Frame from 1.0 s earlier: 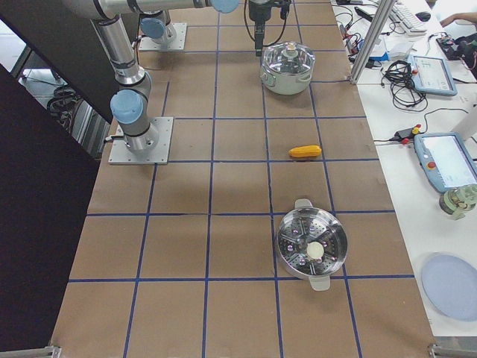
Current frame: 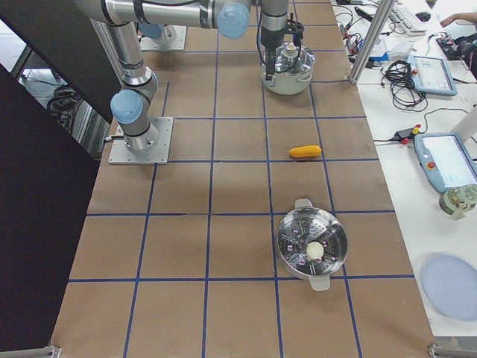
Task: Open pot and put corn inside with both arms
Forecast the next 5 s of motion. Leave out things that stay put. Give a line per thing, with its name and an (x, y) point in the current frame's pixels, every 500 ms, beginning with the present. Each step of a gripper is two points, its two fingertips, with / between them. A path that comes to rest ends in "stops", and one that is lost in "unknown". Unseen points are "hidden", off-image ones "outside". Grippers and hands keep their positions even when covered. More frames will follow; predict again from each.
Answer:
yellow corn cob: (305, 151) (305, 151) (305, 152) (305, 152) (304, 138) (301, 106) (297, 74) (294, 58) (292, 64) (291, 66) (291, 68)
left gripper: (269, 83)/(269, 75) (292, 128)/(291, 120) (304, 152)/(302, 145) (305, 156)/(304, 149) (305, 144)/(304, 138) (301, 111)/(301, 105) (298, 78)/(297, 73) (295, 63)/(294, 58) (292, 68)/(291, 63) (289, 61)/(289, 56) (287, 54)/(286, 48)
right gripper: outside (296, 43)/(292, 36) (295, 45)/(292, 39) (293, 50)/(291, 44) (291, 52)/(290, 48) outside outside outside outside outside outside

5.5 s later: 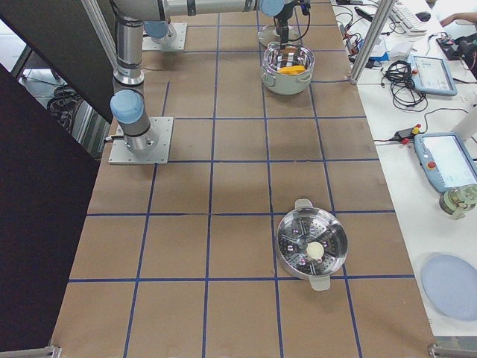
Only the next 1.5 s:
left gripper: (285, 46)/(284, 40) (265, 50)/(264, 44) (256, 52)/(256, 46) (257, 51)/(257, 46)

